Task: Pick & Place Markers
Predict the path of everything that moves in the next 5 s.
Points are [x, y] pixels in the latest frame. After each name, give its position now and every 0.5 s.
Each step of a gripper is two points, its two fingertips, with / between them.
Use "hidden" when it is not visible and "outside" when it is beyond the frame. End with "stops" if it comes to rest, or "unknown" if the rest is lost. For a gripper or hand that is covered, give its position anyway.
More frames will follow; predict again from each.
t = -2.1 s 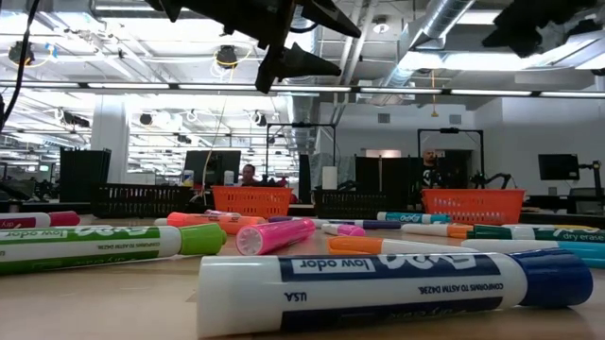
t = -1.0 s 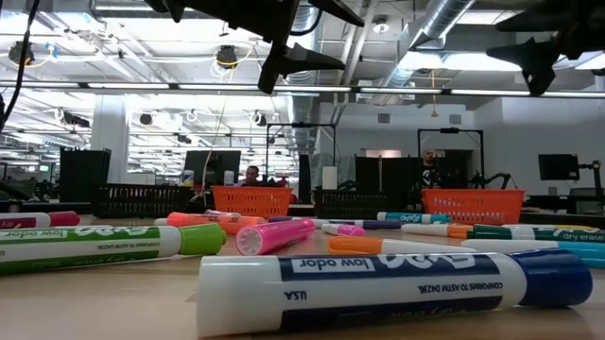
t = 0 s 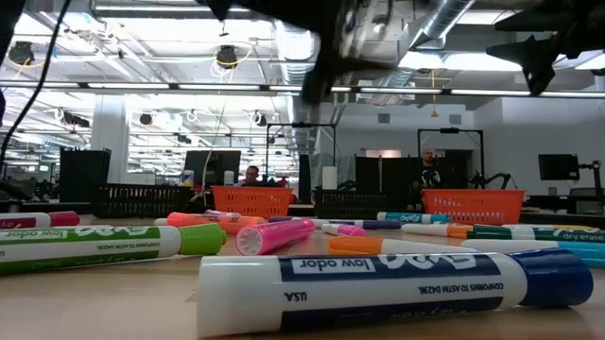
pink highlighter: [276, 235] [276, 235] [276, 235] [276, 235] [276, 235] [276, 235] [276, 235] [276, 235] [276, 235] [267, 236] [251, 236]
robot's left gripper: [410, 79]/[438, 23] [362, 129]/[399, 86] [373, 108]/[403, 66] [360, 111]/[395, 73] [306, 159]/[353, 130] [272, 179]/[330, 153] [272, 185]/[330, 161] [257, 236]/[320, 217] [239, 253]/[303, 238] [200, 254]/[264, 249] [192, 255]/[256, 252]

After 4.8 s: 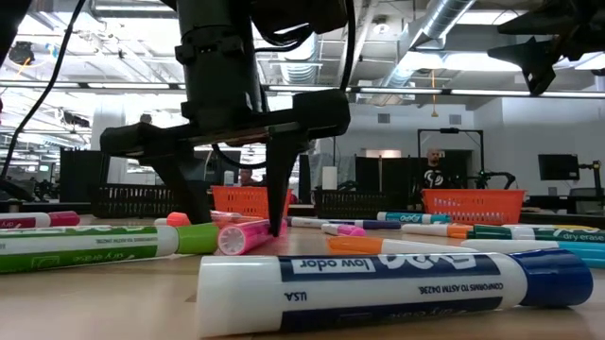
pink highlighter: [252, 236] [251, 236] [252, 236] [256, 235] [263, 234] [270, 228] [276, 220] [296, 180] [323, 118] [365, 84] [378, 74]
orange highlighter: [214, 224] [205, 224] [208, 224] [207, 224] [195, 225] [196, 224] [205, 223] stops
robot's left gripper: [189, 254]/[253, 252] [207, 254]/[270, 248] [214, 253]/[276, 246] [216, 252]/[275, 245] [253, 248]/[276, 244] [268, 243]/[284, 240] [272, 234]/[287, 231] [282, 211]/[298, 207] [314, 122]/[325, 115] [367, 86]/[376, 77] [375, 78]/[383, 68]
robot's right gripper: [495, 36]/[487, 55] [495, 35]/[487, 55] [496, 35]/[487, 55] [496, 35]/[487, 55] [495, 35]/[487, 55] [495, 35]/[487, 54] [495, 35]/[487, 54] [495, 35]/[487, 54] [496, 34]/[487, 53] [488, 35]/[478, 64] [454, 52]/[449, 88]

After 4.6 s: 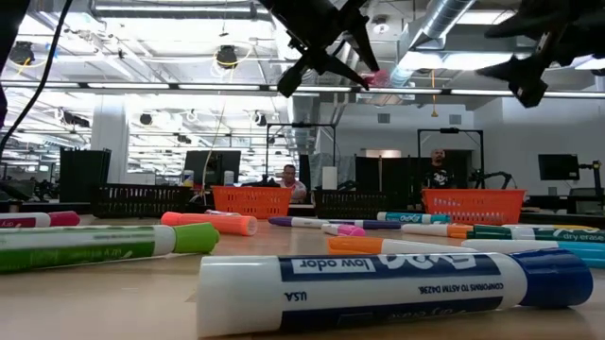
pink highlighter: [374, 78] [378, 73] [382, 67] [386, 62] [386, 63] [386, 64] [385, 68] [384, 73] [398, 79] [416, 91] [437, 117]
robot's left gripper: [370, 84]/[378, 75] [377, 75]/[385, 65] [382, 67]/[389, 57] [380, 70]/[387, 60] [380, 70]/[387, 60] [379, 71]/[387, 61] [377, 73]/[390, 55] [367, 78]/[393, 47] [303, 69]/[326, 39] [276, 60]/[296, 29] [274, 66]/[294, 36]
robot's right gripper: [483, 43]/[474, 75] [447, 57]/[443, 94] [412, 44]/[406, 85] [394, 47]/[388, 87] [375, 47]/[369, 86] [373, 60]/[371, 78] [373, 67]/[372, 74] [375, 74]/[374, 81] [388, 80]/[388, 86] [409, 96]/[409, 102] [446, 138]/[447, 140]

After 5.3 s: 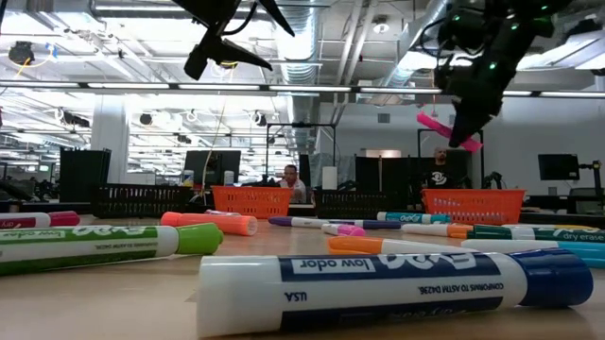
pink highlighter: [450, 132] [458, 173] [464, 184] [464, 190] [461, 201] stops
robot's left gripper: [274, 66]/[294, 36] [274, 66]/[294, 36] [274, 66]/[294, 36] [274, 66]/[294, 36] [274, 66]/[294, 36] [274, 66]/[294, 36] [274, 65]/[294, 36] [276, 62]/[296, 32] [294, 42]/[312, 7] [342, 67]/[366, 30] [343, 79]/[367, 43]
robot's right gripper: [452, 147]/[453, 147] [466, 191]/[466, 189] [476, 197]/[476, 196] [479, 201]/[479, 199] [476, 201]/[476, 197] [452, 158]/[455, 159] [456, 93]/[457, 98] [488, 48]/[488, 55] [528, 7]/[527, 18] [523, 16]/[520, 27] [524, 11]/[521, 23]

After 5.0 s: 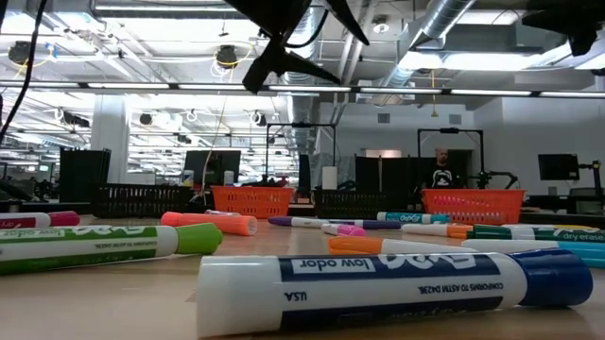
robot's left gripper: [343, 79]/[367, 43] [335, 80]/[355, 48] [292, 108]/[320, 80] [179, 148]/[230, 136] [208, 186]/[251, 175] [199, 206]/[243, 197] [183, 218]/[227, 210] [183, 231]/[227, 223] [185, 239]/[231, 230] stops

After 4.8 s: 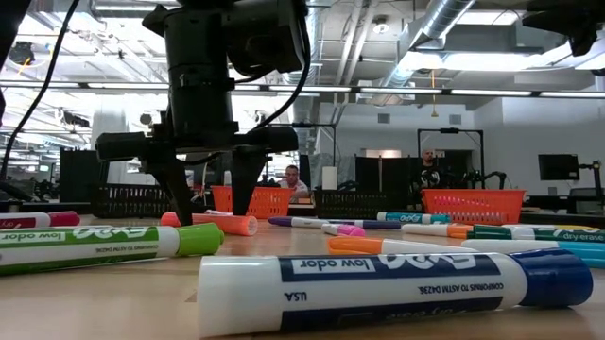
orange highlighter: [209, 223] [209, 223] [209, 223] [204, 224] [194, 225] [198, 199] [220, 172] [289, 126] [355, 83] [374, 64] [377, 55]
robot's left gripper: [186, 239]/[233, 230] [185, 239]/[233, 230] [178, 242]/[225, 234] [189, 241]/[205, 239] [176, 236]/[194, 234] [189, 209]/[208, 206] [196, 183]/[214, 180] [301, 134]/[312, 125] [358, 87]/[365, 75] [378, 63]/[384, 51] [381, 53]/[387, 41]
robot's right gripper: [525, 12]/[521, 24] [525, 12]/[521, 24] [525, 12]/[521, 24] [525, 12]/[521, 24] [525, 12]/[521, 24] [525, 12]/[521, 24] [525, 12]/[521, 24] [524, 13]/[520, 26] [496, 32]/[491, 48] [455, 34]/[450, 65] [415, 17]/[406, 52]

